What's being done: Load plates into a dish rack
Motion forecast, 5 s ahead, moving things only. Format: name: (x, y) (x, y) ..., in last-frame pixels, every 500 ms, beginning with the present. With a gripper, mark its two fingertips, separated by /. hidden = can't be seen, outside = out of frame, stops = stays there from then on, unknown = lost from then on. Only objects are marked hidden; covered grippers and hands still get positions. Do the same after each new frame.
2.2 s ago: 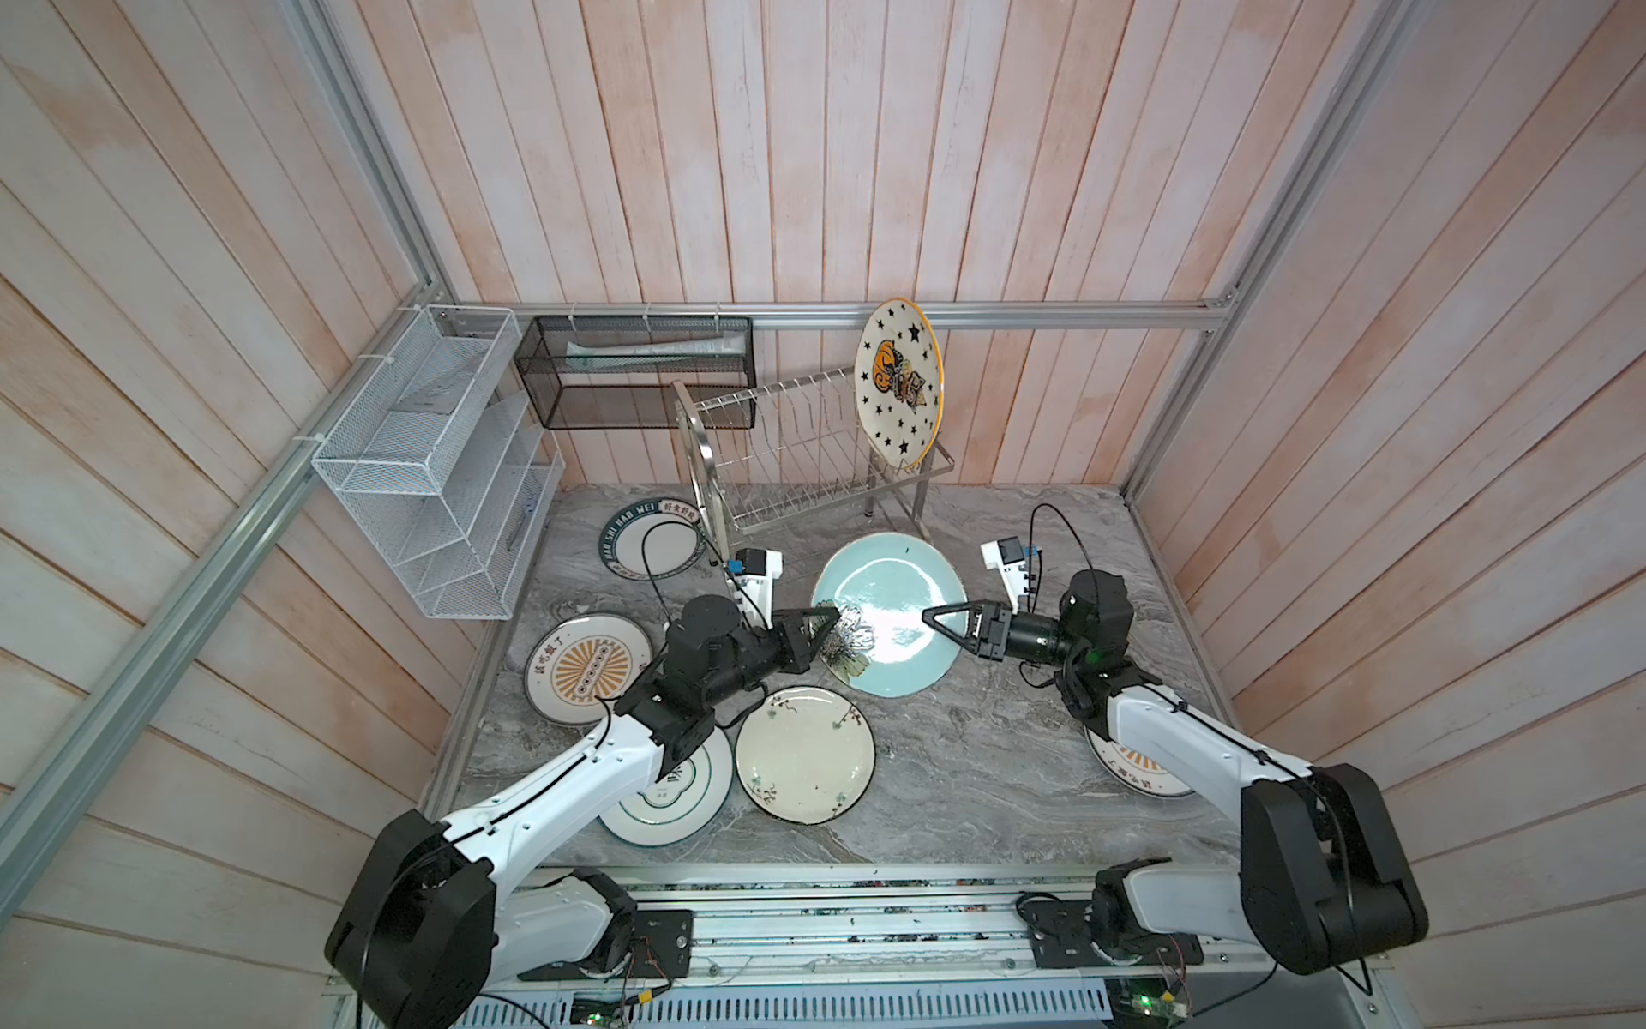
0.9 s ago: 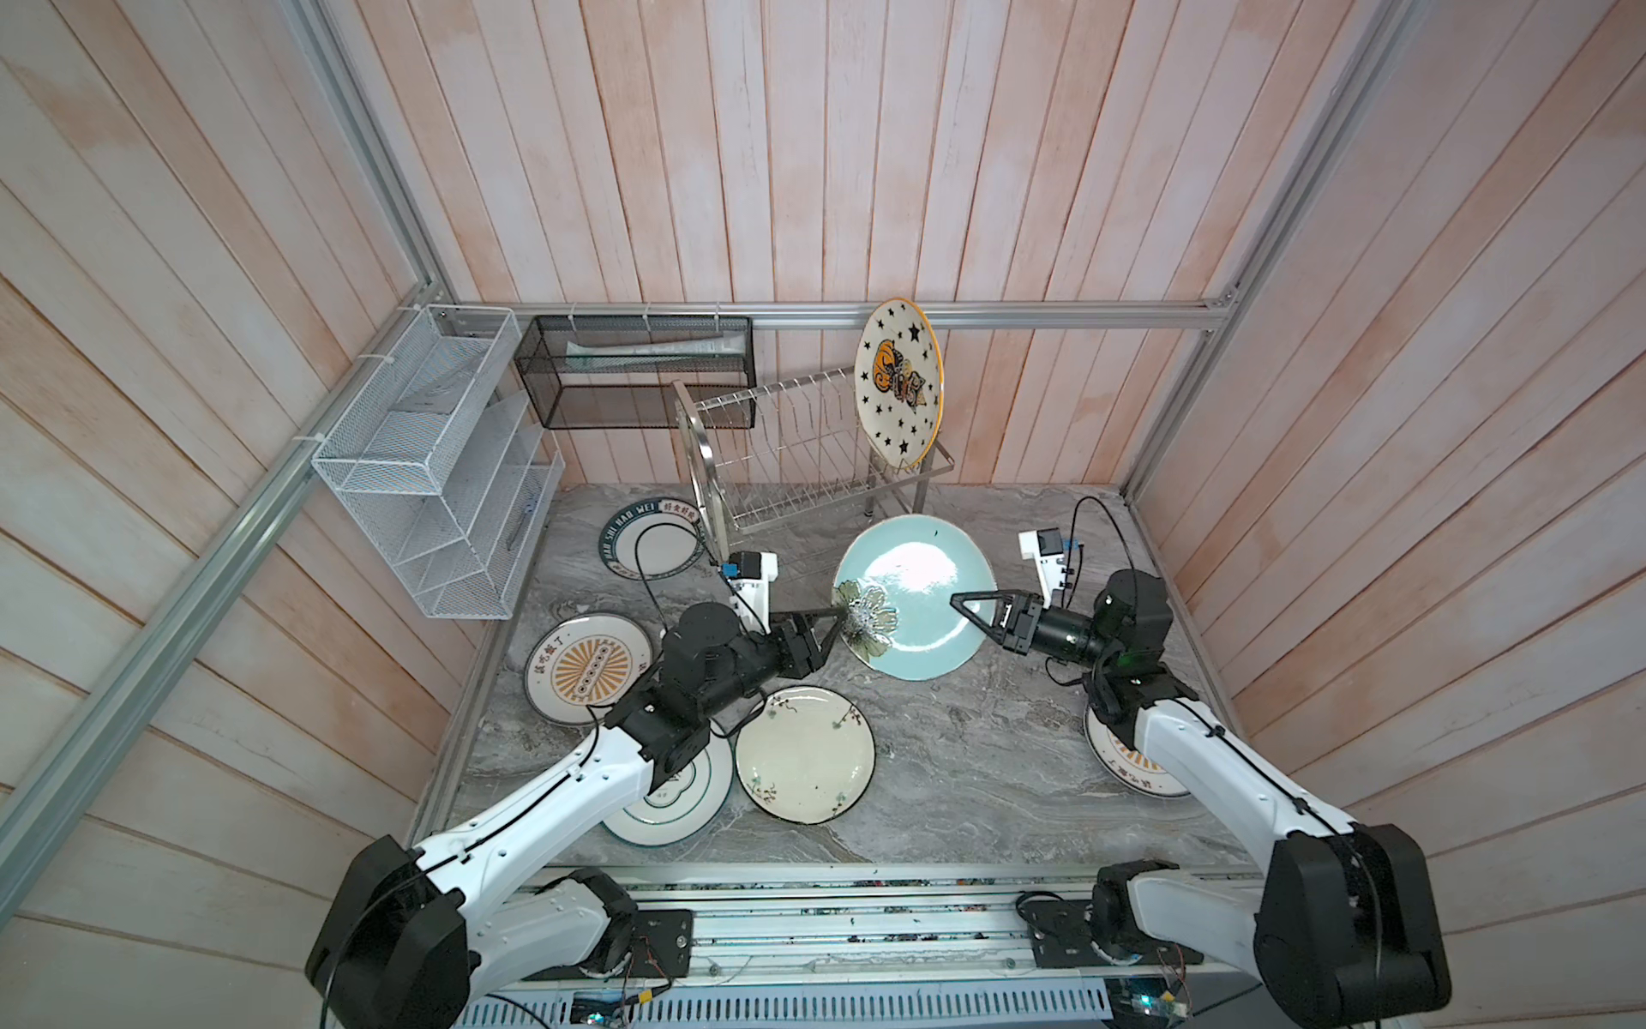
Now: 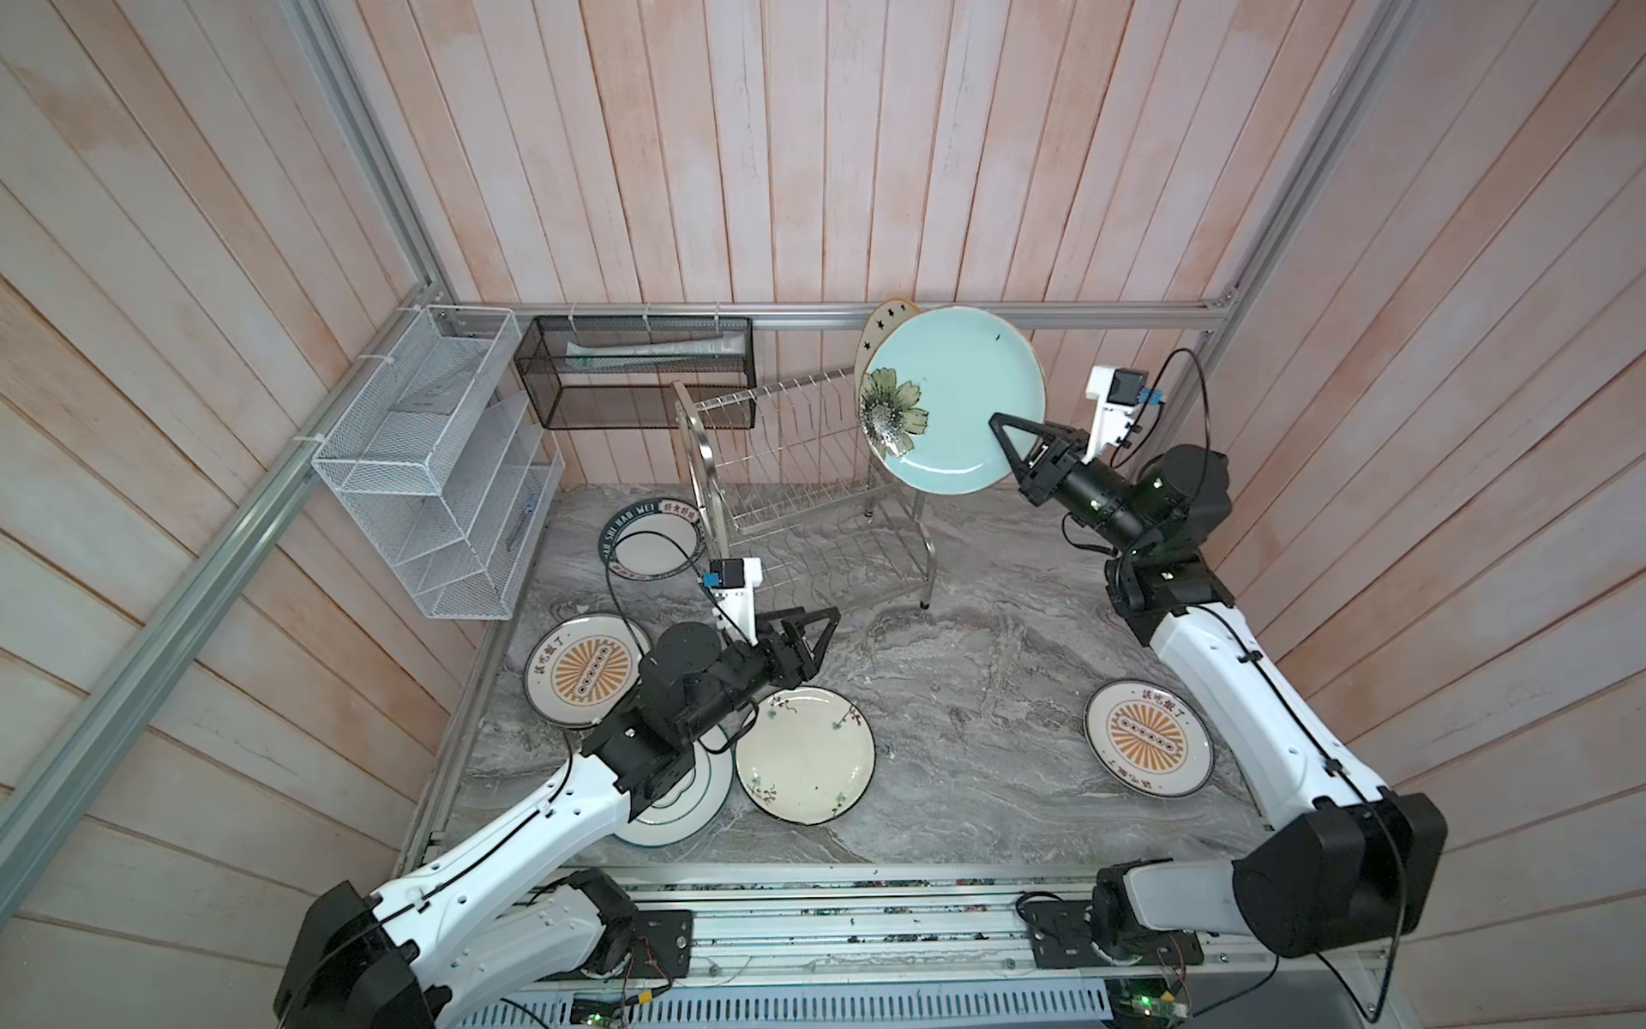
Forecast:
mint green flower plate: (952, 399) (908, 327) (856, 324) (860, 344) (865, 362) (868, 379) (872, 385) (874, 386) stops
robot's right gripper: (995, 416)/(999, 415) (943, 342)/(950, 341) (890, 336)/(899, 334) (886, 358)/(895, 357) (892, 359)/(901, 358) (888, 385)/(897, 383) (893, 394)/(902, 393) (896, 395)/(904, 393) (894, 399)/(903, 397) (895, 370)/(921, 366) (901, 347)/(950, 340)

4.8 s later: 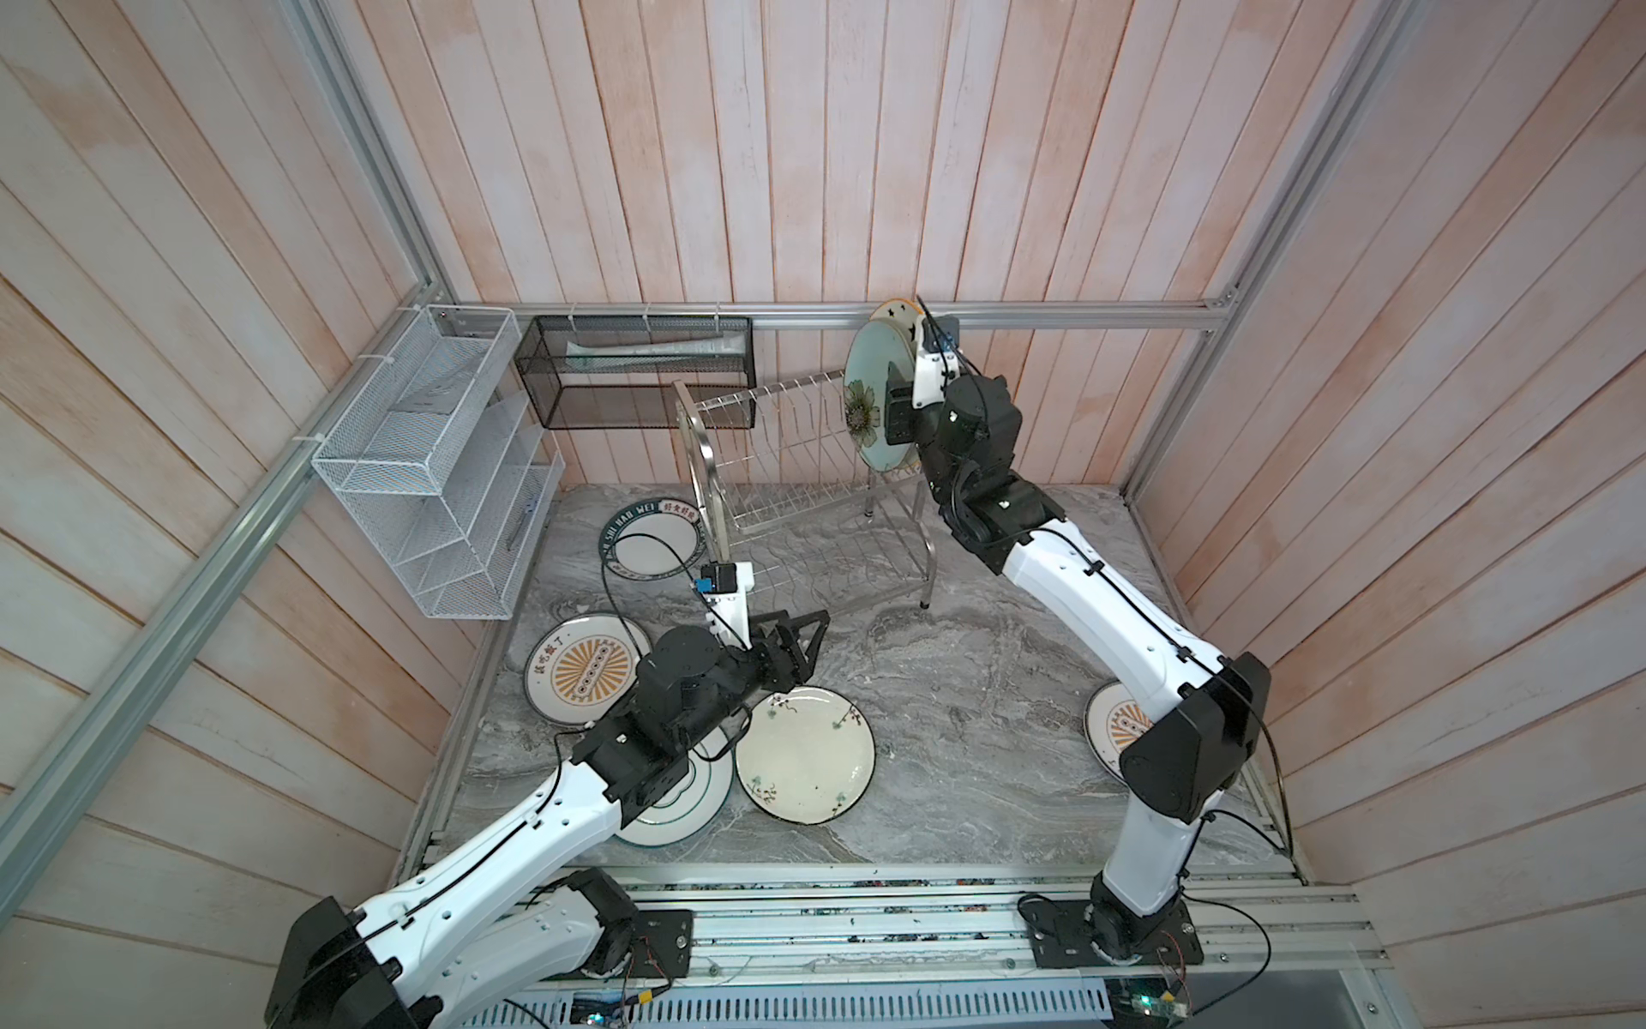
robot's left gripper: (789, 614)/(827, 616) (787, 585)/(831, 591) (805, 554)/(851, 563) (829, 589)/(869, 595) (786, 685)/(824, 679) (749, 740)/(785, 724) stops
robot's right gripper: (888, 365)/(930, 359) (978, 330)/(1050, 326) (1099, 435)/(1165, 447) (1010, 564)/(1055, 574) (935, 638)/(967, 646) (882, 702)/(907, 712) (864, 725)/(878, 734) (863, 736)/(869, 740) (861, 733)/(866, 736) (860, 734)/(861, 735) (880, 726)/(881, 727)

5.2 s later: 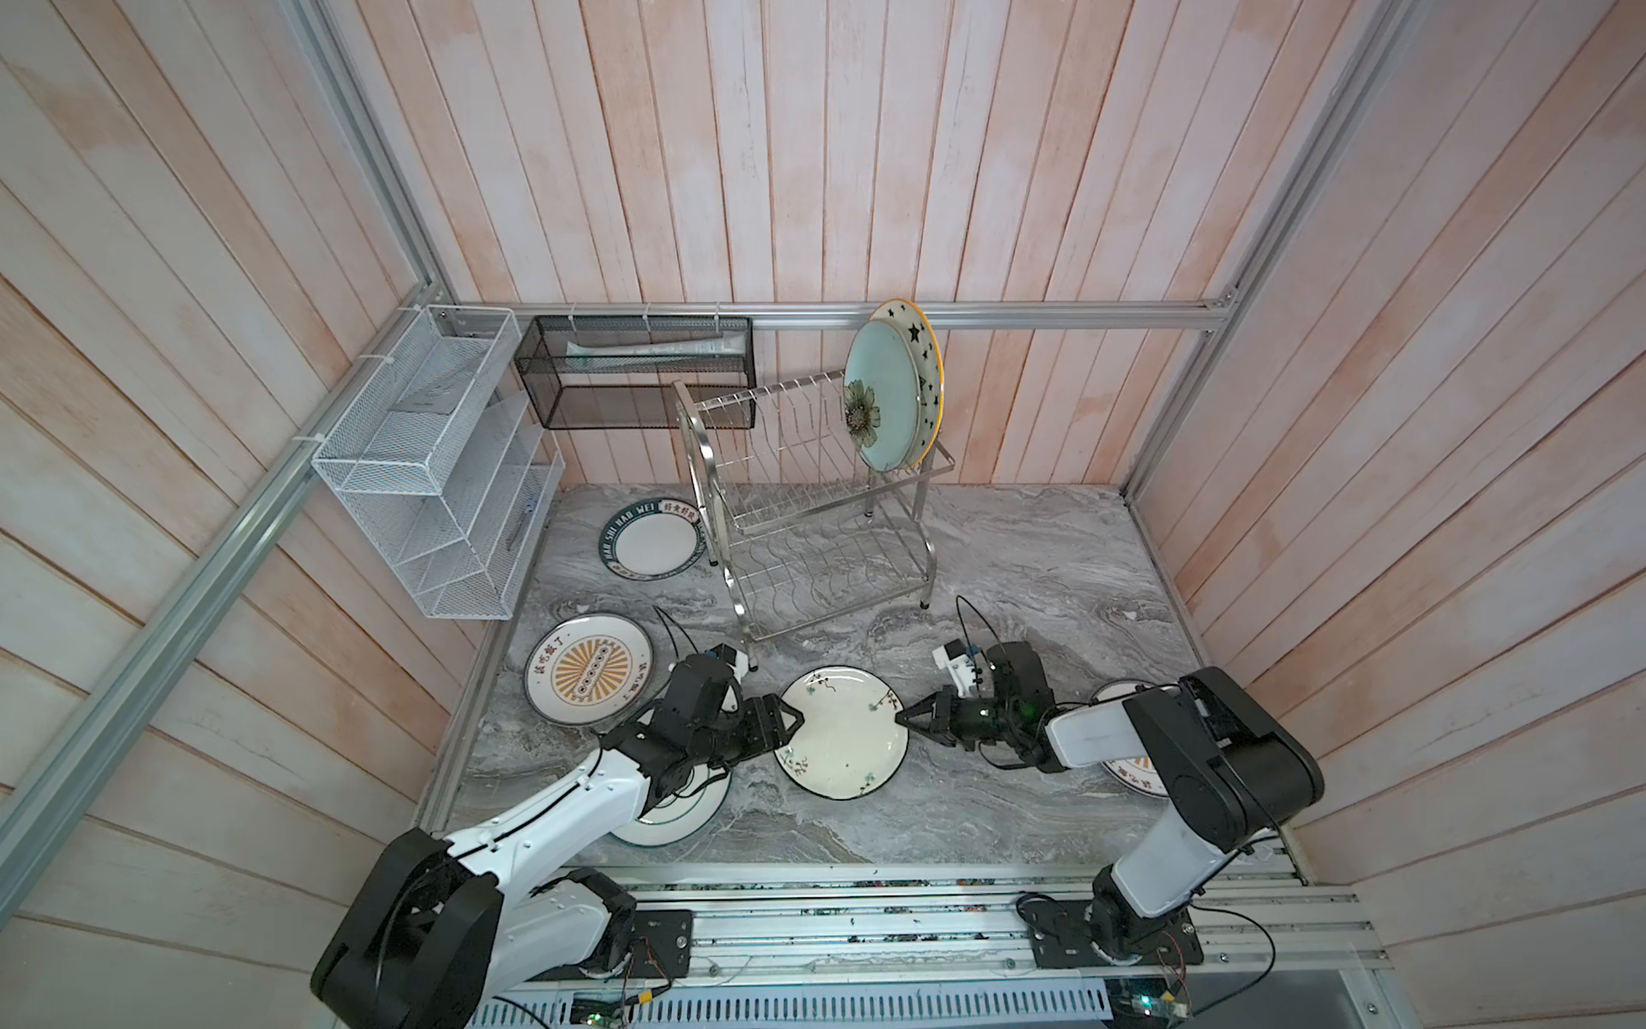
cream floral plate: (841, 731) (849, 726) (853, 719) (852, 710) (849, 704) (849, 700) stops
robot's left gripper: (767, 733)/(802, 719) (776, 725)/(809, 710) (781, 725)/(813, 710) (792, 719)/(814, 708) (798, 708)/(811, 701) (799, 705)/(805, 701) stops
robot's right gripper: (897, 719)/(898, 720) (911, 720)/(912, 721) (914, 708)/(915, 709) (912, 700)/(913, 701) (911, 695)/(911, 696) (908, 695)/(909, 696) (909, 694)/(909, 695) (905, 689)/(907, 697) (888, 699)/(891, 709) (876, 699)/(876, 704) (873, 691)/(873, 695)

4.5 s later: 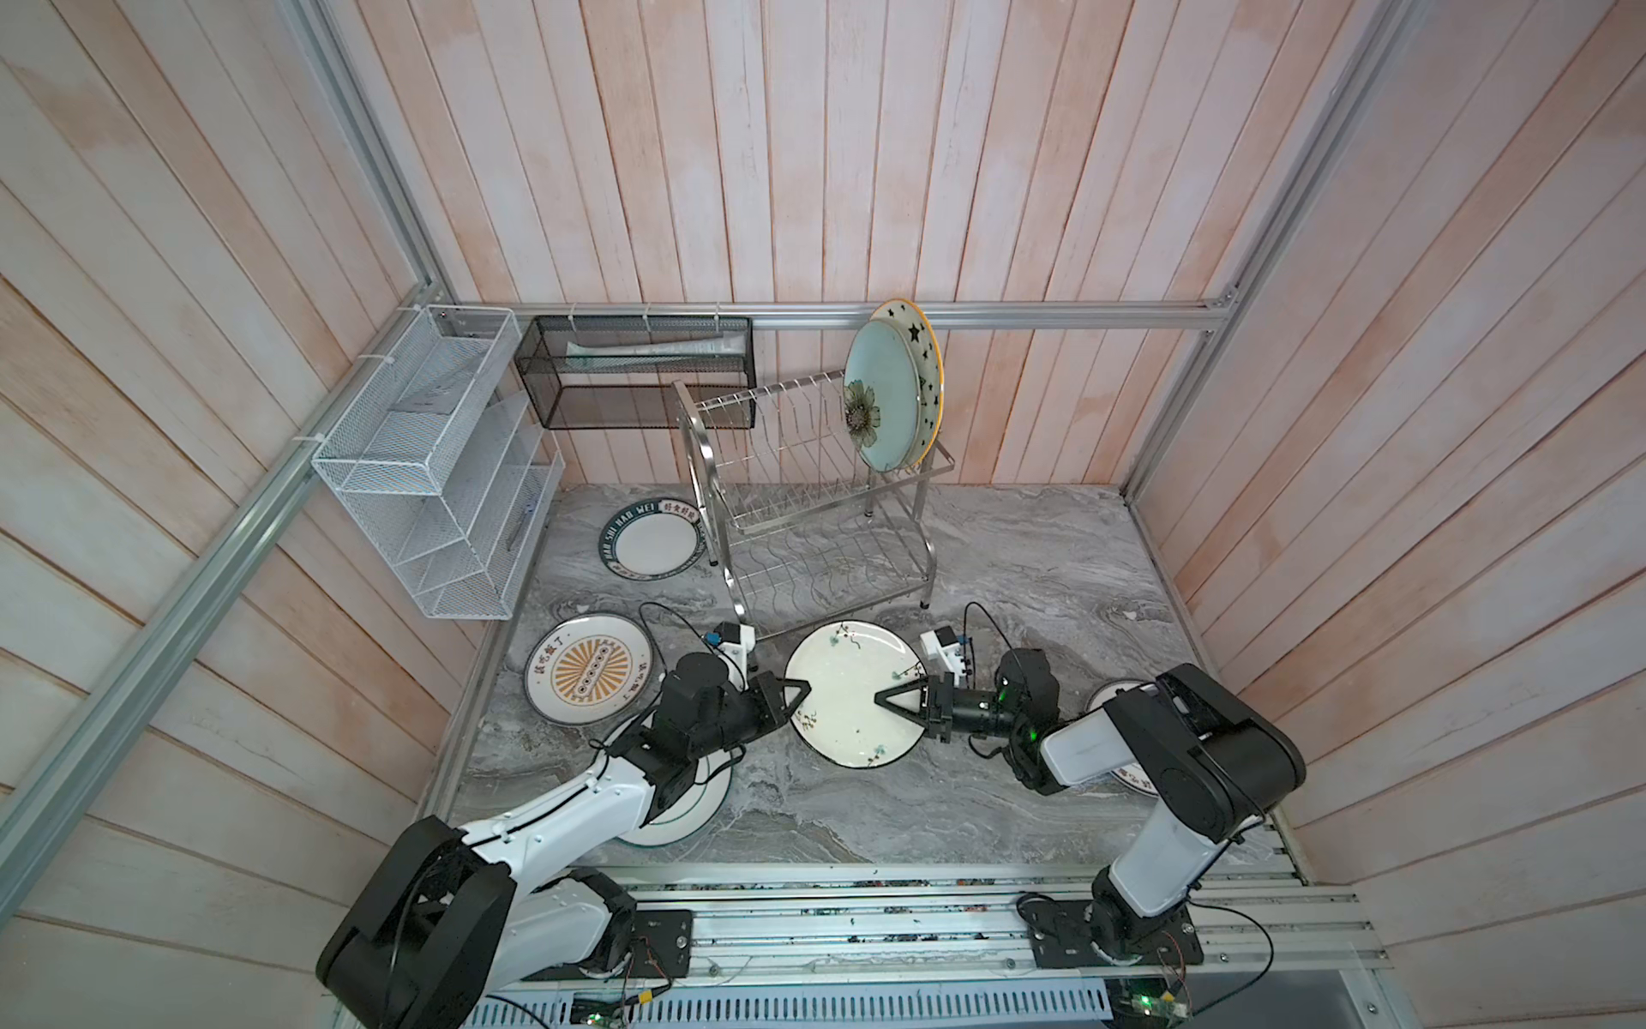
cream floral plate: (856, 695) (852, 691) (861, 669) (895, 618) (931, 545) (938, 437) (893, 355) (843, 361) (840, 369) (840, 384) (845, 386)
robot's left gripper: (807, 690)/(810, 688) (803, 696)/(811, 691) (802, 696)/(816, 690) (803, 637)/(819, 634) (804, 600)/(822, 599) stops
robot's right gripper: (876, 699)/(876, 704) (872, 691)/(873, 695) (881, 671)/(882, 673) (917, 621)/(918, 623) (954, 555)/(955, 556) (960, 450)/(962, 450) (914, 369)/(920, 368) (851, 376)/(860, 374) (853, 375)/(863, 373) (851, 398)/(861, 395) (857, 397)/(867, 394)

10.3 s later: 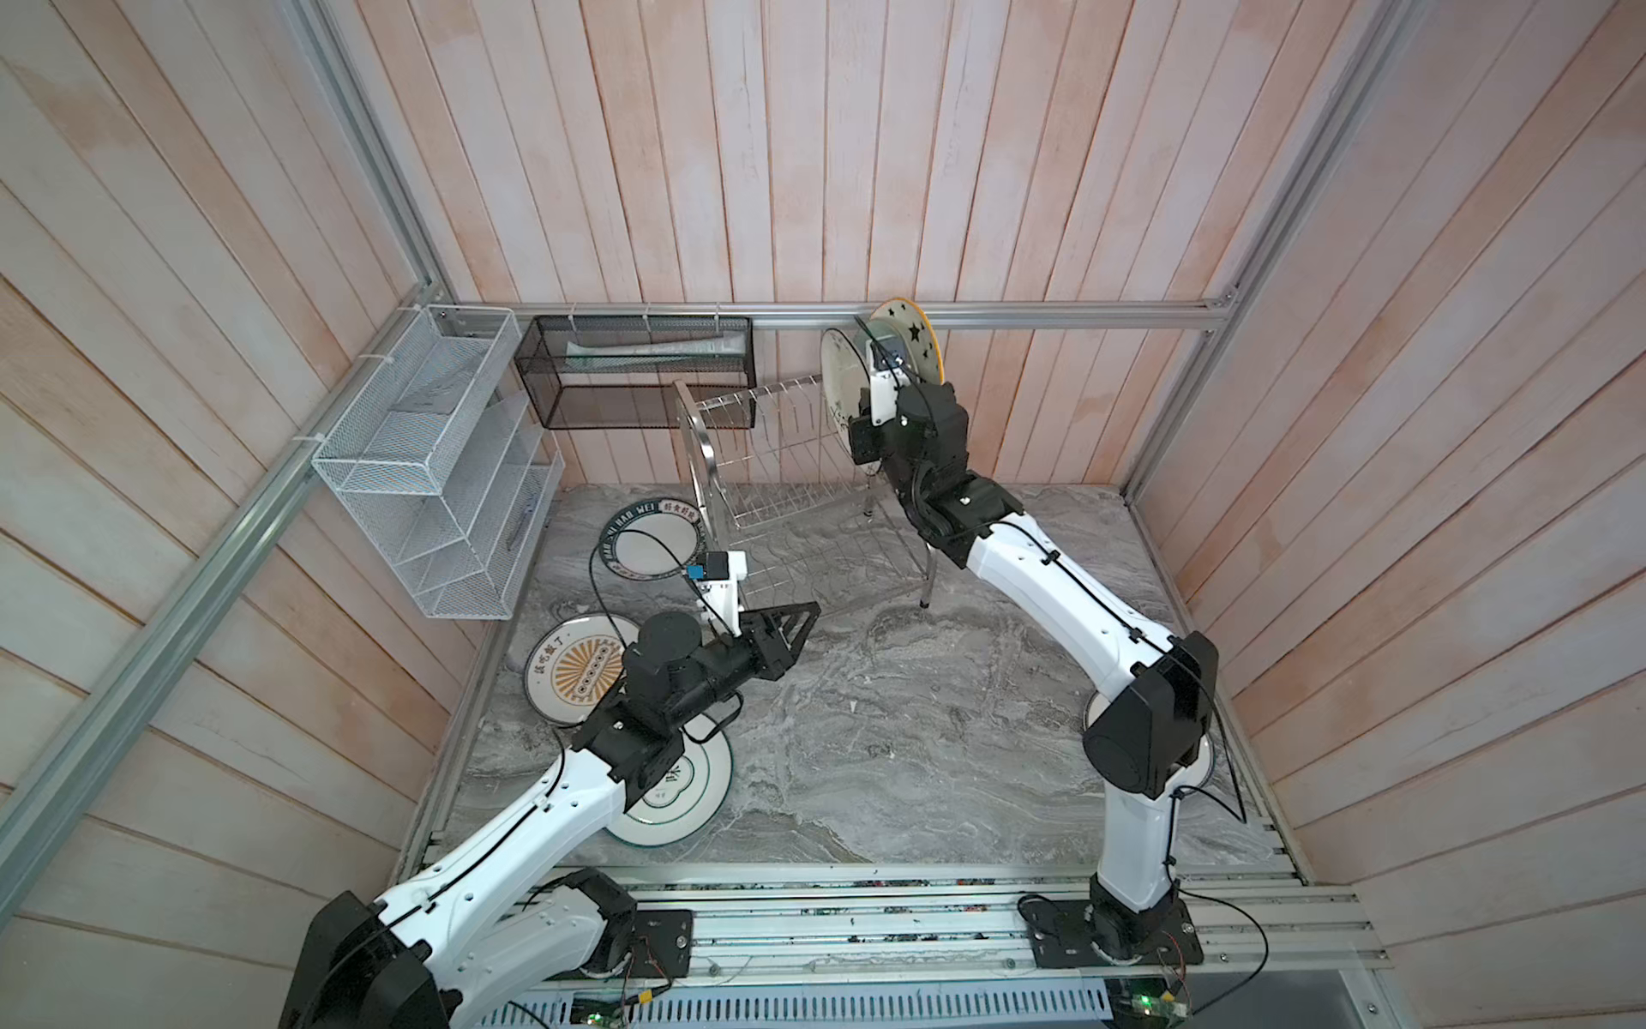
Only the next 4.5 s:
robot's left gripper: (801, 608)/(818, 608) (801, 608)/(818, 608) (801, 608)/(818, 608) (801, 608)/(818, 608) (797, 610)/(816, 610) (813, 589)/(834, 591) (846, 612)/(865, 613) (819, 676)/(837, 673) (727, 711)/(742, 698) (701, 757)/(714, 739)
robot's right gripper: (860, 391)/(877, 387) (856, 380)/(887, 373) (849, 371)/(897, 359) (837, 360)/(892, 341) (908, 324)/(984, 303) (1048, 422)/(1126, 424) (1031, 526)/(1093, 540) (984, 577)/(1033, 592) (873, 678)/(911, 693) (795, 697)/(825, 717)

